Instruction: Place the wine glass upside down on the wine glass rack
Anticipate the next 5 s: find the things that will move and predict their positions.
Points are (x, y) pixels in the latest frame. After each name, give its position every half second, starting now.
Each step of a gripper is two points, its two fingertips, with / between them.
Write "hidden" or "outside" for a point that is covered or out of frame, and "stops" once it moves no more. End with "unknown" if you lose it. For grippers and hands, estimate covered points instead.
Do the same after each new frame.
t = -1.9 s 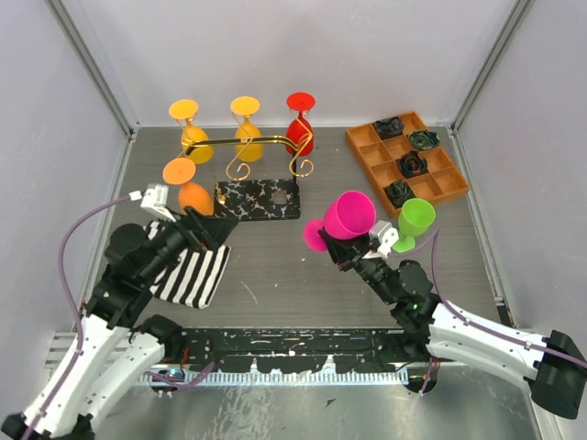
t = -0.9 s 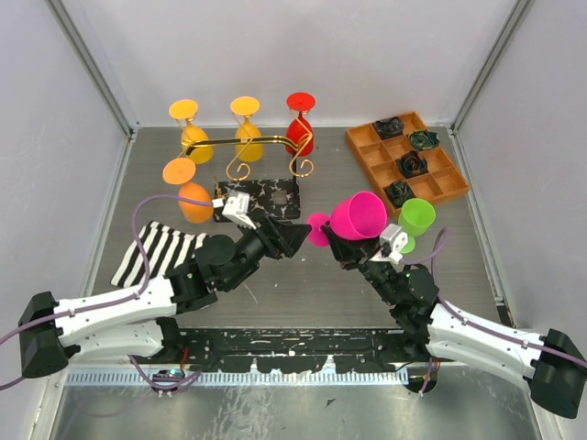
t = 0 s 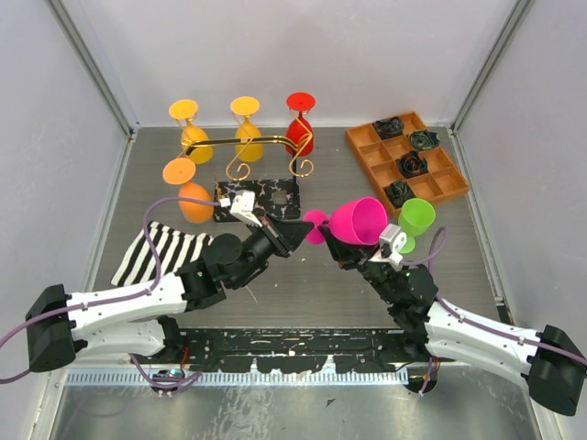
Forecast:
pink wine glass: (350, 222) (338, 224) (286, 233) (259, 248) (268, 268) (288, 280) (295, 283) (295, 282) stops
robot's left gripper: (310, 222)/(310, 222) (291, 216)/(291, 216) (230, 210)/(230, 210) (209, 225)/(209, 225) (238, 231)/(238, 231) (268, 238)/(268, 238) (277, 238)/(277, 238) (276, 237)/(276, 237) (276, 237)/(276, 237) (274, 236)/(274, 237) (265, 223)/(273, 237)
robot's right gripper: (320, 224)/(323, 221) (311, 237)/(323, 224) (313, 249)/(331, 237) (317, 268)/(348, 259) (314, 268)/(342, 254) (295, 265)/(306, 253) (279, 267)/(288, 260) (276, 261)/(283, 255) (274, 257)/(278, 254) stops

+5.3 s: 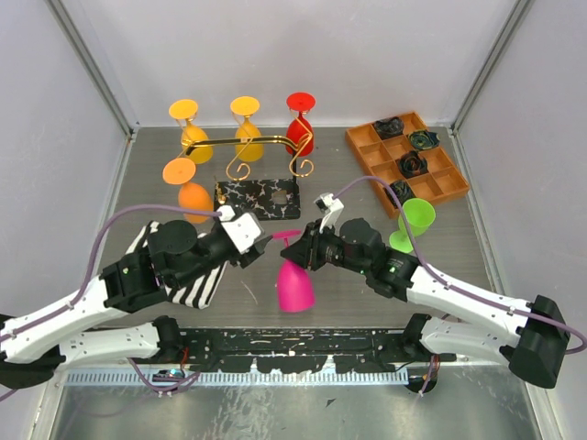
pink wine glass: (294, 277) (290, 256) (282, 236) (272, 215) (264, 198) (259, 193) (252, 190) (250, 185) stops
robot's left gripper: (256, 211)/(272, 235) (217, 154)/(244, 168) (187, 134)/(215, 139) (166, 144)/(192, 143) (166, 149)/(191, 148) (163, 151)/(187, 149) (160, 151)/(184, 148) (158, 150)/(181, 146) (162, 149)/(184, 146) (174, 145)/(193, 145) (200, 147)/(217, 151)
robot's right gripper: (283, 251)/(286, 250) (287, 237)/(290, 234) (278, 219)/(281, 216) (266, 197)/(270, 194) (257, 186)/(261, 183) (252, 176)/(256, 173) (247, 176)/(251, 174) (245, 171)/(249, 169) (243, 171)/(247, 168) stops

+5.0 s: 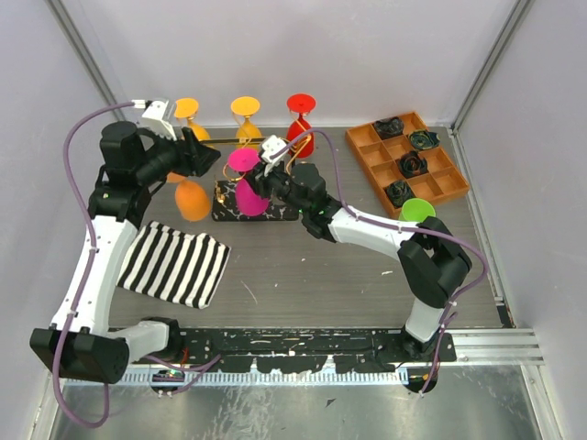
robot's left gripper: (202, 148)/(219, 152) (217, 157)/(232, 160) (216, 156)/(231, 159) (216, 157)/(231, 159) (216, 157)/(231, 159) (216, 158)/(232, 160) (210, 148)/(228, 154) stops
robot's right gripper: (240, 172)/(244, 169) (240, 172)/(243, 169) (242, 174)/(245, 171) (245, 176)/(248, 173) (246, 177)/(249, 174) (246, 177)/(249, 174) (245, 173)/(248, 170) (242, 172)/(245, 168) (238, 174)/(240, 171) (235, 177)/(237, 173) (231, 181)/(234, 177)

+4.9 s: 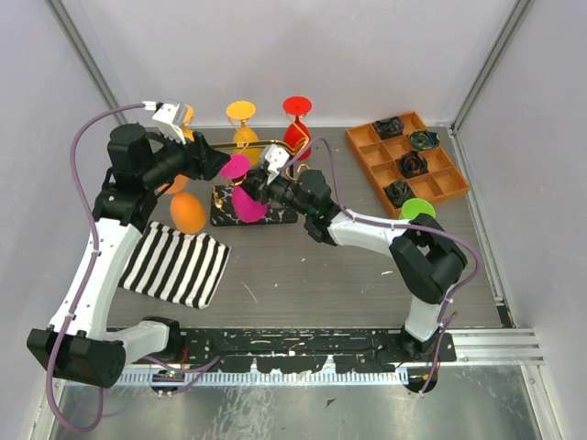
pink wine glass: (244, 190) (240, 195) (238, 200) (245, 197) stops
robot's left gripper: (210, 149)/(229, 155) (211, 149)/(229, 155) (210, 149)/(229, 155) (210, 149)/(229, 155) (210, 149)/(229, 155) (207, 148)/(228, 154) (191, 154)/(217, 161) (177, 188)/(206, 195) (171, 216)/(201, 222) (166, 223)/(197, 227) (166, 227)/(198, 231)
robot's right gripper: (232, 179)/(235, 176) (229, 186)/(231, 182) (229, 191)/(231, 187) (236, 187)/(238, 183) (237, 183)/(242, 177) (239, 187)/(249, 173) (255, 208)/(267, 191) (289, 226)/(307, 215) (329, 239)/(361, 240) (354, 236)/(388, 245) (377, 184)/(415, 193)

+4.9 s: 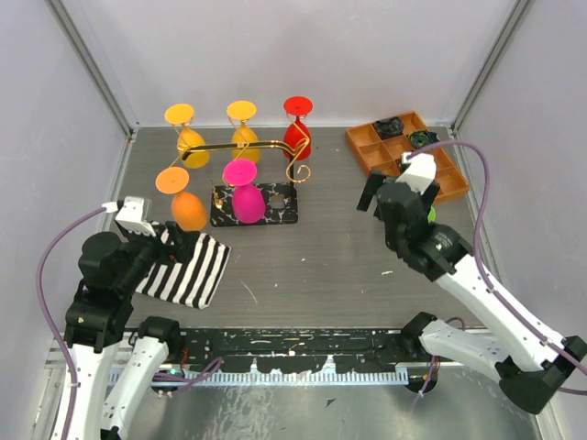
green wine glass: (413, 225) (413, 225) (413, 225) (413, 225) (413, 225) (411, 225) (402, 225) (385, 228) (362, 230) (348, 232) (348, 232)
robot's right gripper: (371, 189)/(409, 198) (426, 176)/(458, 194) (424, 176)/(451, 198) (421, 181)/(446, 204) (416, 192)/(440, 216) (408, 199)/(432, 222) (396, 202)/(419, 225) (377, 204)/(401, 226) (347, 206)/(373, 226) (341, 202)/(368, 220) (353, 194)/(384, 207)

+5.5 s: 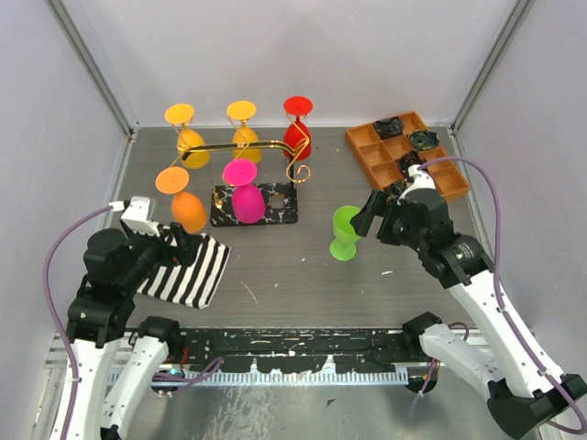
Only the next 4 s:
robot's right gripper: (352, 221)/(383, 228) (342, 252)/(371, 257) (338, 246)/(362, 248) (332, 239)/(356, 235) (330, 238)/(356, 228) (329, 240)/(354, 229) (329, 243)/(352, 233) (328, 241)/(346, 233) (332, 234)/(338, 231)

